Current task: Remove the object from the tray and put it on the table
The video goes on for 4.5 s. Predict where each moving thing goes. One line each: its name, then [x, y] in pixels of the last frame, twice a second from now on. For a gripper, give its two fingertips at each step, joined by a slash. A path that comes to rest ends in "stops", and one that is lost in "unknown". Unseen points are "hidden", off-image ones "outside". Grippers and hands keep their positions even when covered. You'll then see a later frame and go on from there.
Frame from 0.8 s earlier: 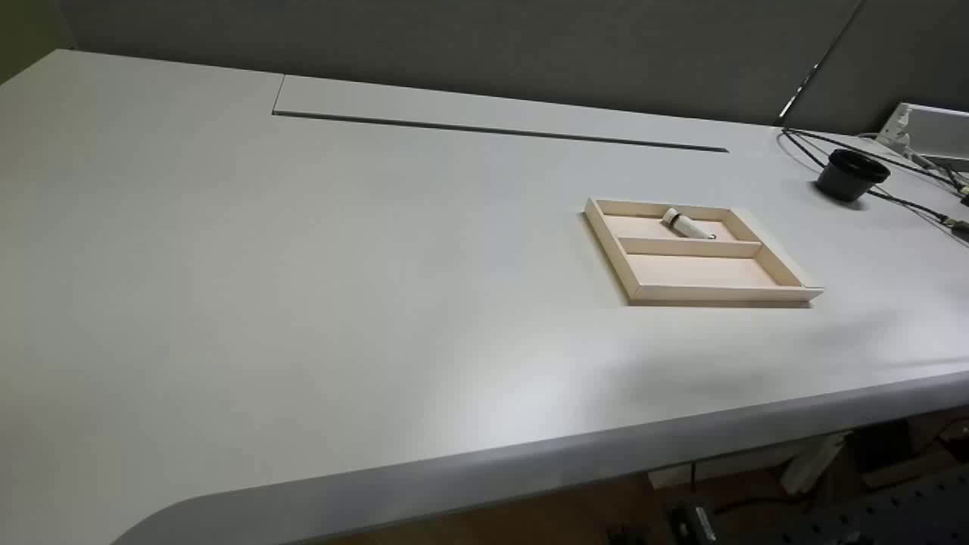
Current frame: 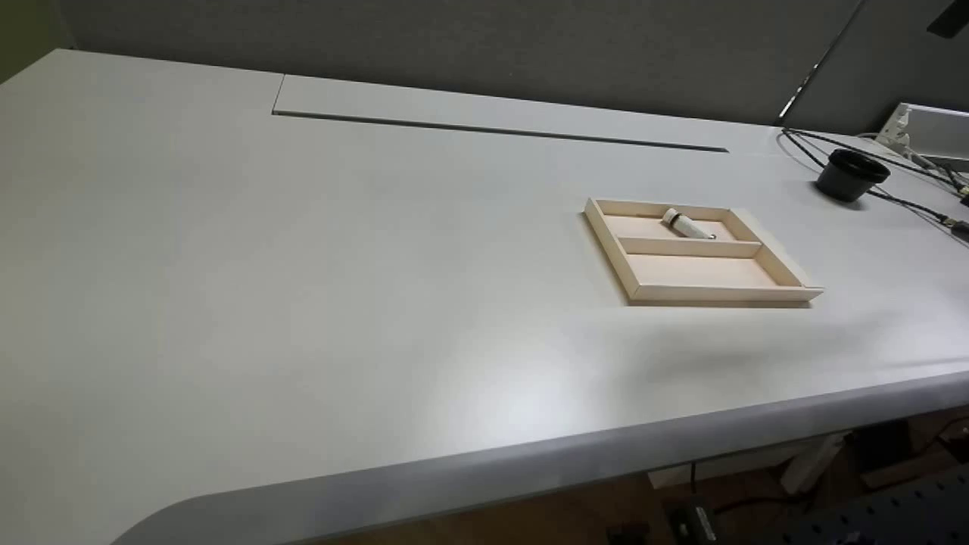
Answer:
small white tube with black band: [687, 227] [687, 227] [687, 226] [687, 226] [662, 211] [672, 172] [690, 174] [708, 188] [718, 193] [723, 195]
wooden divided tray: [693, 253] [693, 253] [693, 252] [692, 251] [664, 235] [655, 231] stops
black two-finger gripper: [934, 33]/[966, 41] [822, 50]/[856, 57] [747, 130]/[783, 135] [681, 227]/[719, 227] [647, 216]/[675, 212] [659, 173]/[676, 168] [678, 173]/[692, 171] [696, 185]/[711, 187] [706, 164]/[737, 172] [709, 147]/[752, 157]

